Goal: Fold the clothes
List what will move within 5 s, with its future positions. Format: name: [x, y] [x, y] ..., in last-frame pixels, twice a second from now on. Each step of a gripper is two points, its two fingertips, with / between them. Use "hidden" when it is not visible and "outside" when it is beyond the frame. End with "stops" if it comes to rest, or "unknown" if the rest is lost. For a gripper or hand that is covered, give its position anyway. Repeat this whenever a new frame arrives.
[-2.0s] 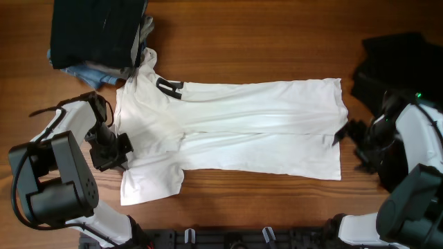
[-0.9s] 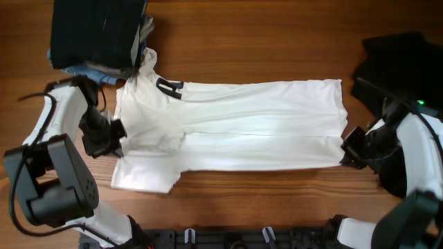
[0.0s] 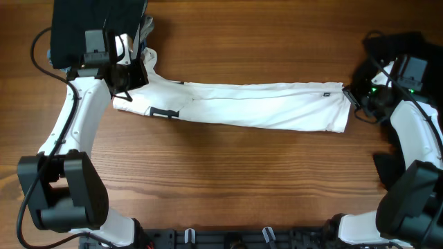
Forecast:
white T-shirt with black print: [230, 102] [230, 102] [230, 102] [240, 108] [233, 108] [222, 108] [217, 108] stops
robot's left gripper: [143, 76]/[143, 76] [127, 88]/[145, 83] [130, 105]/[151, 100] [129, 107]/[153, 101] [128, 108]/[156, 101] [129, 108]/[158, 101] [136, 108]/[165, 100] stops
robot's right gripper: [344, 90]/[344, 90] [335, 91]/[352, 109] [328, 115]/[336, 121] [358, 101]/[359, 101] [241, 90]/[243, 89] [235, 99]/[248, 97] [216, 129]/[237, 119] [249, 101]/[250, 101] [215, 103]/[217, 102] [208, 112]/[229, 104] [200, 115]/[218, 107]

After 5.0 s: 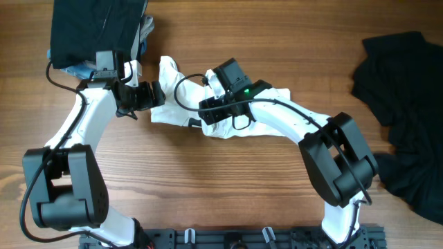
white T-shirt with black print: [217, 108] [217, 108] [217, 109] [217, 109] [219, 109] [229, 109] [239, 110] [235, 110] [217, 111] [211, 114] [207, 114]
robot's left gripper: [136, 105]/[164, 97] [136, 105]/[164, 97] [136, 105]/[164, 98] [152, 102]/[167, 98] [183, 109]/[183, 109] [171, 110]/[171, 110] [164, 109]/[181, 104] [164, 109]/[181, 104] [163, 109]/[181, 104] [159, 114]/[179, 108] [128, 114]/[158, 107]
robot's right gripper: [200, 115]/[218, 107] [202, 118]/[216, 113] [213, 111]/[219, 109] [214, 111]/[218, 109] [214, 111]/[217, 110] [224, 111]/[225, 111] [336, 91]/[336, 91] [312, 93]/[312, 93] [242, 101]/[243, 101] [234, 104]/[245, 102] [247, 122]/[247, 122]

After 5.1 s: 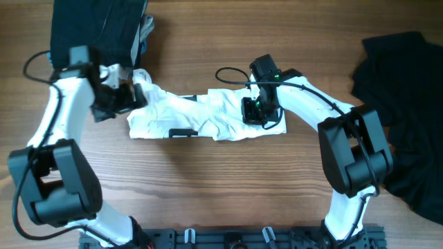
white T-shirt with black print: [206, 113] [202, 109] [198, 104] [203, 105] [213, 109] [223, 113] [224, 113] [226, 113] [227, 113] [229, 114] [231, 116]
robot's left gripper: [117, 113]/[146, 104] [142, 113]/[159, 109] [139, 106]/[139, 106] [218, 89]/[218, 89] [199, 109]/[232, 112] [170, 93]/[182, 91] [167, 101]/[185, 98] [167, 101]/[185, 99] [166, 101]/[186, 99] [159, 100]/[180, 96] [158, 98]/[178, 93]
robot's right gripper: [247, 122]/[247, 122] [246, 120]/[246, 120] [278, 97]/[278, 97] [300, 98]/[300, 98] [289, 99]/[294, 100] [222, 113]/[226, 112] [261, 120]/[266, 120] [233, 125]/[234, 124] [259, 114]/[278, 115] [243, 107]/[246, 107] [274, 115]/[288, 116]

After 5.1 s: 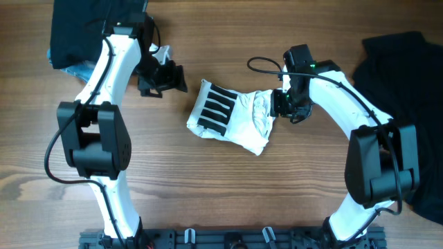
white T-shirt with black print: [232, 116] [232, 117] [210, 77] [107, 1] [84, 15] stops
robot's left gripper: [164, 95]/[187, 90] [199, 112]/[223, 111] [194, 75]/[195, 75] outside [19, 35]/[36, 14] [43, 58]/[96, 63] [64, 98]/[118, 106] stops
robot's right gripper: [272, 114]/[287, 116] [273, 110]/[286, 112] [273, 109]/[285, 112] [272, 109]/[285, 112] [280, 93]/[295, 96] [311, 85]/[351, 83] [307, 87]/[345, 84] [296, 105]/[329, 101] [317, 126]/[364, 109] [292, 141]/[327, 129] [293, 140]/[328, 129]

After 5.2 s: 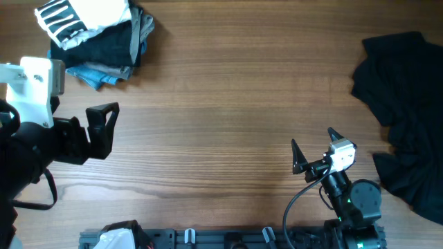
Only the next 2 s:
robot's left gripper: [62, 99]/[117, 107] [34, 70]/[102, 82] [101, 119]/[145, 127] [129, 130]/[164, 138] [129, 130]/[164, 138]

